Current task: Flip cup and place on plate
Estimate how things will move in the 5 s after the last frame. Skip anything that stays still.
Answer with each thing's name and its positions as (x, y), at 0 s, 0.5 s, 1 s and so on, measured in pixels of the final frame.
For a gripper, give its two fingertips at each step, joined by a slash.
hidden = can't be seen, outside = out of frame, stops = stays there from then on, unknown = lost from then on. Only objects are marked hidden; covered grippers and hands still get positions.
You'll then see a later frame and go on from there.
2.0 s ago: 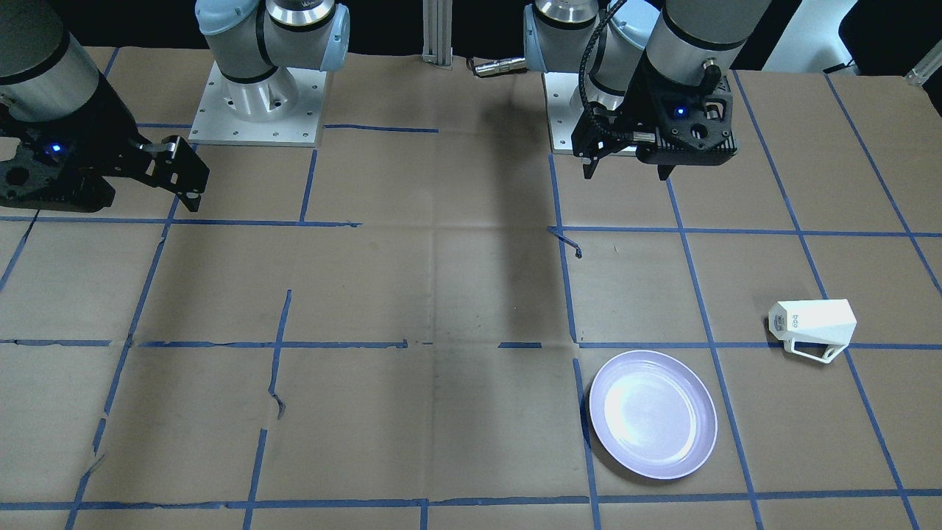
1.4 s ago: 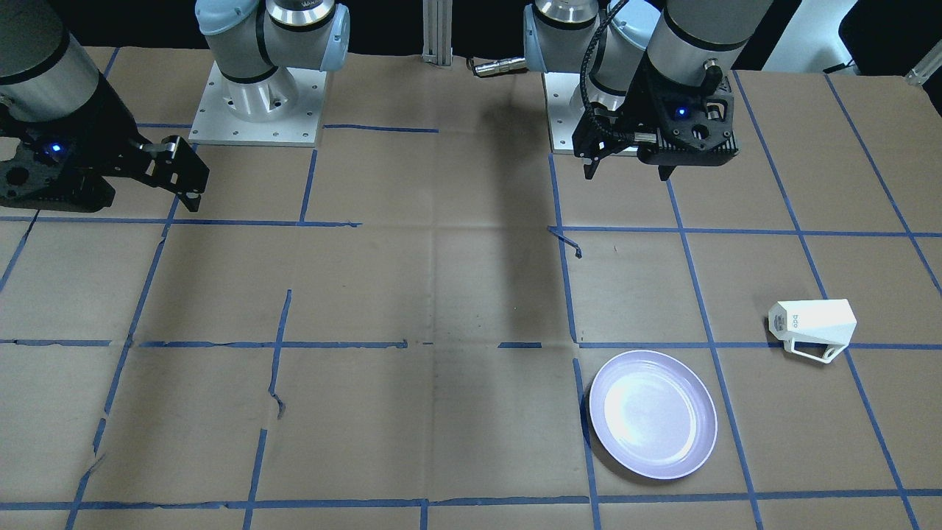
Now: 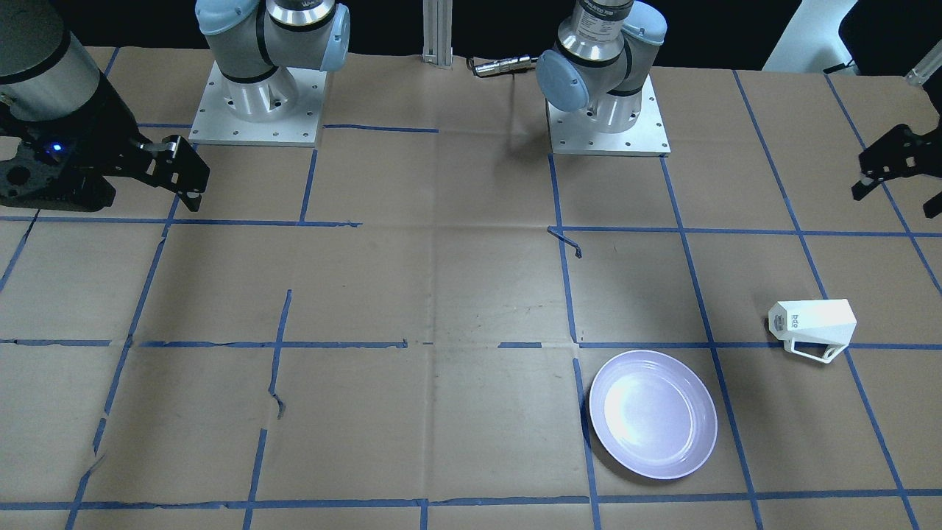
robot's left gripper: (921, 213)/(856, 198) outside/(922, 220) (941, 294)/(902, 270) (891, 319)/(871, 295) (861, 323)/(854, 302) (835, 319)/(839, 299) (832, 326)/(840, 307) (835, 326)/(843, 309) (830, 323)/(833, 313) (830, 319)/(831, 313) (832, 312)/(832, 309)

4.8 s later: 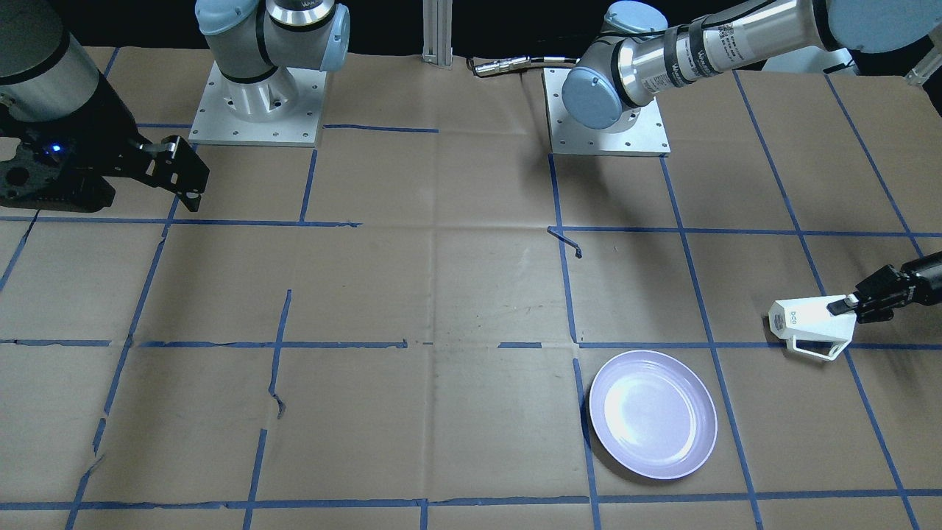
white faceted cup with handle: (812, 324) (830, 303) (845, 287) (856, 280) (813, 313) (765, 348) (723, 380) (699, 394) (676, 408) stops
robot's left gripper: (829, 314)/(830, 311) (842, 303)/(842, 300) (860, 269)/(861, 266) (867, 272)/(866, 268) (833, 301)/(829, 298) (767, 330)/(761, 329) (705, 370)/(698, 370) (662, 411)/(656, 410) (654, 403)/(648, 403) (654, 402)/(642, 400) (663, 405)/(627, 400)

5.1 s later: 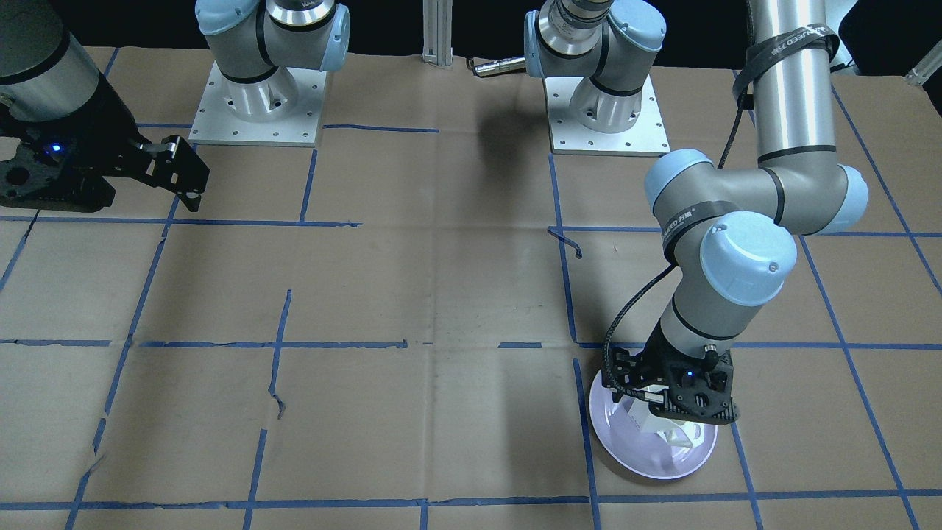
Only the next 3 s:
robot's left gripper: (672, 404)/(622, 398) (700, 370)/(632, 363) (678, 294)/(609, 292) (649, 240)/(579, 237) (661, 198)/(589, 193) (658, 209)/(588, 203) (658, 214)/(588, 208)

